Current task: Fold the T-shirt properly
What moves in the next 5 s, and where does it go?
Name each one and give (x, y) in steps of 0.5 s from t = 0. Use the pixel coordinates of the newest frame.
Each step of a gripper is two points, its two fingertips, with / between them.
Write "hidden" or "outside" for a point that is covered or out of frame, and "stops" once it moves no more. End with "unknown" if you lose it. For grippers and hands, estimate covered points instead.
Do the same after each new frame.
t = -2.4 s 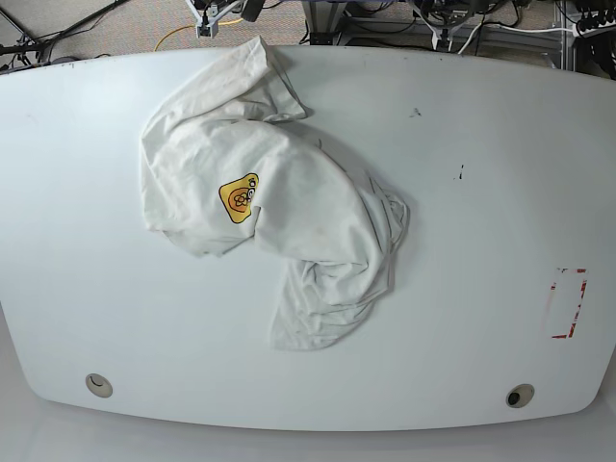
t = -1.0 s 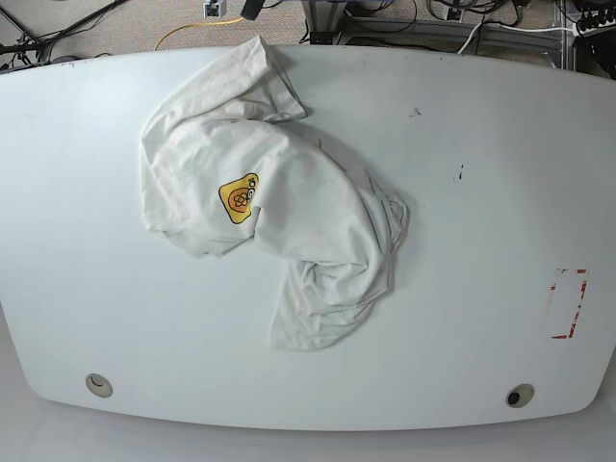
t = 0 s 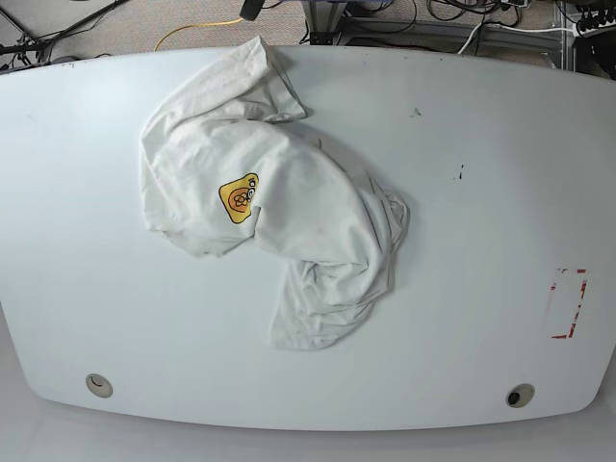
white printed T-shirt: (269, 195) (269, 195) (269, 195) (269, 195) (269, 195) (269, 196) (269, 199) (267, 198) (260, 196) (250, 197) (261, 203)
robot's left gripper: (505, 7)/(485, 2) (519, 33)/(497, 28) (522, 64)/(483, 56) (524, 91)/(485, 85) (507, 142)/(467, 136) (460, 168)/(422, 153) (444, 192)/(405, 175) (441, 203)/(405, 190) (423, 215)/(390, 201) (381, 224)/(374, 221) (408, 229)/(407, 228)
robot's right gripper: outside (212, 6)/(193, 6) (186, 98)/(164, 96) (151, 163)/(115, 163) (143, 168)/(110, 167) (162, 158)/(132, 155) (162, 168)/(145, 165) (149, 153)/(148, 153) (129, 161)/(127, 161) (128, 155)/(126, 155) (125, 173)/(123, 173)

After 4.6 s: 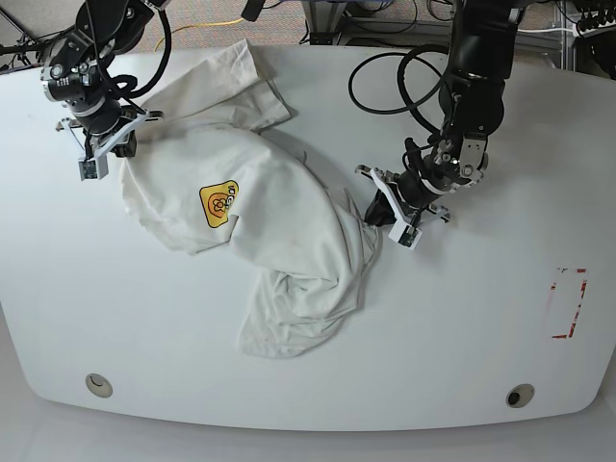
white printed T-shirt: (248, 197) (265, 204) (313, 222) (311, 234) (303, 232) (300, 231) (300, 231) (300, 231) (300, 231) (300, 231) (290, 233)
robot's left gripper: (375, 221)/(375, 221) (433, 242)/(432, 241) (537, 265)/(536, 265) outside outside (547, 226)/(517, 214) (497, 189)/(469, 174) (465, 182)/(439, 164) (450, 164)/(426, 147) (424, 160)/(422, 158) (461, 200)/(459, 199)
robot's right gripper: (128, 155)/(126, 155) (125, 183)/(123, 183) (124, 230)/(122, 230) (101, 279)/(99, 279) (75, 319)/(73, 319) (90, 279)/(88, 279) (95, 262)/(93, 262) (96, 255)/(94, 255) (96, 253)/(94, 253) (100, 238)/(98, 238) (102, 210)/(100, 210)

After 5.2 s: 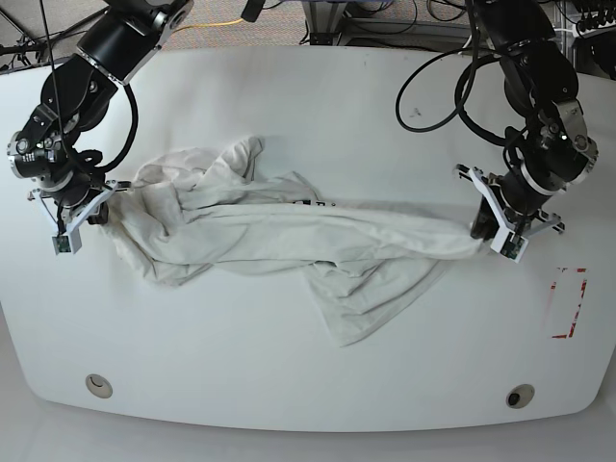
white printed T-shirt: (284, 234) (300, 263) (303, 325) (354, 401) (345, 370) (284, 291) (296, 255) (306, 215) (313, 193) stops
robot's left gripper: (472, 243)/(471, 242) (528, 357)/(526, 357) (574, 460)/(572, 460) outside outside (565, 314)/(564, 314) (539, 203)/(538, 203) (548, 116)/(546, 116) (568, 145)/(539, 135) (584, 227)/(553, 221) (595, 248)/(567, 247)
robot's right gripper: (102, 220)/(100, 220) (113, 305)/(111, 305) (99, 417)/(97, 417) outside outside (80, 302)/(78, 303) (101, 216)/(100, 217) (114, 146)/(109, 147) (119, 159)/(74, 162) (131, 247)/(91, 243) (152, 319)/(119, 312)

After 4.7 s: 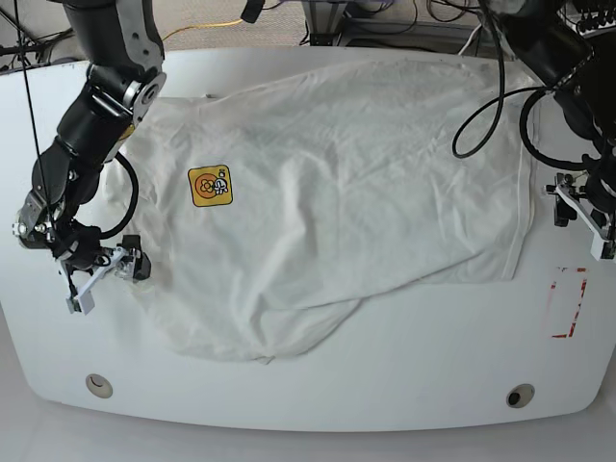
white printed T-shirt: (313, 193) (313, 193) (313, 193) (313, 193) (313, 193) (315, 192) (322, 177) (333, 155) stops
robot's left gripper: (593, 238)/(564, 235) (595, 252)/(566, 251) (588, 227)/(559, 225) (567, 225)/(538, 221) (570, 220)/(541, 216) (516, 208)/(488, 202) (507, 189)/(481, 182) (537, 170)/(511, 163) (549, 196)/(522, 188) (566, 221)/(537, 214) (581, 239)/(555, 240)
robot's right gripper: (141, 278)/(103, 274) (153, 328)/(122, 320) (153, 292)/(121, 285) (173, 297)/(141, 289) (165, 291)/(159, 290) (162, 275)/(160, 275) (159, 246)/(157, 245) (163, 233)/(131, 233) (159, 276)/(129, 270) (182, 278)/(153, 274) (195, 275)/(178, 273)

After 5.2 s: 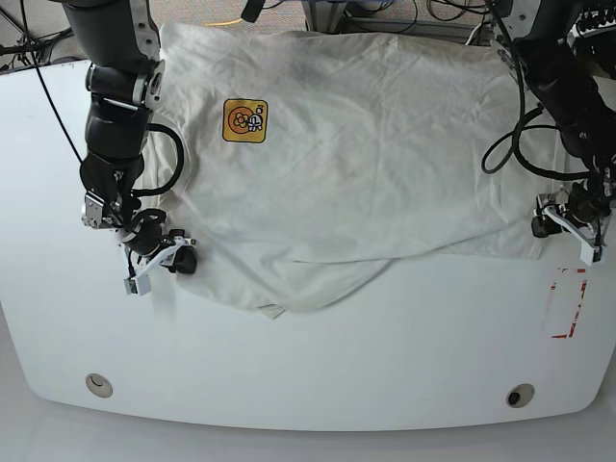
white printed T-shirt: (333, 155) (333, 155) (333, 155) (333, 154) (350, 231) (363, 316) (353, 404) (338, 333) (327, 264) (333, 236) (335, 217)
robot's left gripper: (572, 241)/(547, 244) (562, 237)/(531, 242) (524, 245)/(522, 246) (529, 249)/(527, 250) (561, 304)/(558, 304) (607, 398)/(604, 398) outside (580, 378)/(577, 378) (541, 240)/(539, 240) (543, 180)/(540, 179) (559, 143)/(532, 135)
robot's right gripper: (191, 272)/(183, 271) (191, 272)/(184, 271) (191, 270)/(185, 269) (184, 266)/(182, 266) (167, 316)/(166, 316) (120, 409)/(119, 410) outside (91, 372)/(89, 373) (118, 247)/(116, 247) (125, 209)/(124, 210) (121, 171)/(101, 174)

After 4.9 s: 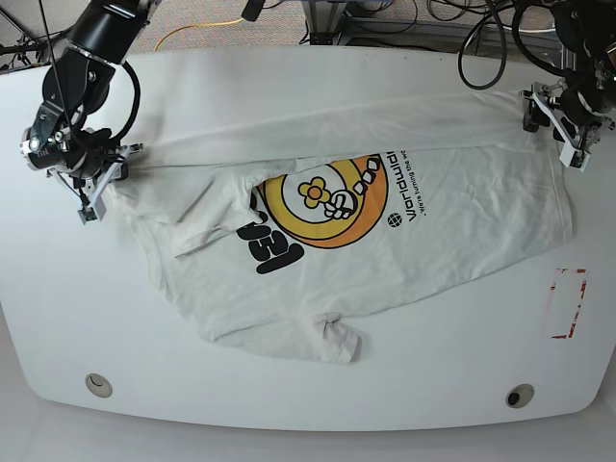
white printed T-shirt: (335, 217) (335, 217) (335, 217) (340, 218) (339, 211) (342, 207) (344, 203) stops
robot's left gripper: (555, 148)/(531, 141) (579, 145)/(551, 136) (517, 134)/(488, 123) (532, 132)/(504, 123) (537, 138)/(510, 126) (555, 147)/(527, 133) (571, 175)/(541, 164) (567, 151)/(538, 143) (573, 144)/(545, 137) stops
robot's right gripper: (124, 180)/(117, 181) (103, 176)/(63, 175) (137, 210)/(96, 213) (152, 186)/(131, 186) (130, 147)/(110, 148) (122, 162)/(98, 165) (167, 206)/(130, 214) (182, 209)/(145, 220) (251, 190)/(218, 215) (272, 169)/(241, 196) (276, 181)/(265, 190)

